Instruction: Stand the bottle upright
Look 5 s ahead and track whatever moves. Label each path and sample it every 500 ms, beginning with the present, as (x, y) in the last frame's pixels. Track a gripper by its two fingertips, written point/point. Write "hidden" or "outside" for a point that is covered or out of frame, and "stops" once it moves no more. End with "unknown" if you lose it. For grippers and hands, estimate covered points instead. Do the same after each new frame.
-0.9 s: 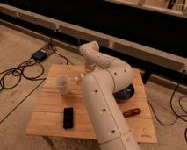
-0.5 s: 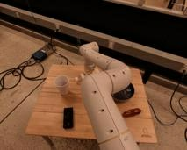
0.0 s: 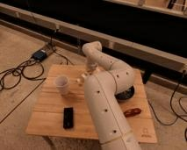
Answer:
small clear bottle: (86, 77) (89, 73) (92, 67) (97, 65) (102, 67) (103, 68) (103, 68) (106, 66) (108, 63) (111, 62) (114, 63)
robot's right gripper: (90, 76)/(93, 78) (93, 73)/(96, 76) (96, 68)/(99, 71) (101, 66)/(103, 70) (105, 70)/(107, 74) (106, 70)/(107, 74) (106, 70)/(107, 74) (109, 70)/(109, 74) (111, 67)/(111, 71) (112, 67)/(112, 71) (115, 68)/(114, 71)

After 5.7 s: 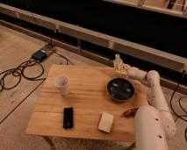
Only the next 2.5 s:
small clear bottle: (118, 64) (121, 64) (122, 65) (122, 65) stops
robot's right gripper: (118, 70)/(116, 73) (119, 71)/(117, 73) (121, 69)/(115, 76) (123, 68)/(115, 79) stops

